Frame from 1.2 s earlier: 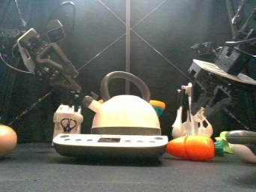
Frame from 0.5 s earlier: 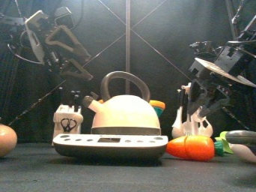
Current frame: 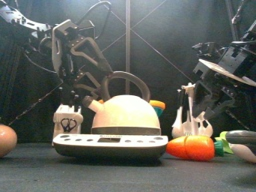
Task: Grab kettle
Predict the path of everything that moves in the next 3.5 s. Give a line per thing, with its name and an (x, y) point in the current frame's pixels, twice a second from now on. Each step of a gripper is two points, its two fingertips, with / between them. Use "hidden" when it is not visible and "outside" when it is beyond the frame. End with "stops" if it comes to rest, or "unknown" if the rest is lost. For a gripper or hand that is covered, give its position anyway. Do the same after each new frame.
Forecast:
white toy kettle with gray handle: (125, 110) (125, 110) (123, 110) (121, 111) (120, 111) (118, 109) (116, 108) (114, 107)
left gripper: (112, 75)/(108, 96) (116, 81)/(109, 98) (112, 90)/(107, 100) (109, 93)/(104, 101) (108, 92)/(103, 101) (107, 89)/(103, 97) (107, 85)/(103, 94) (107, 83)/(102, 92)
right gripper: (194, 115)/(204, 119) (196, 117)/(205, 121) (196, 119)/(206, 122) (196, 120)/(205, 123) (196, 120)/(205, 124) (196, 121)/(206, 124) stops

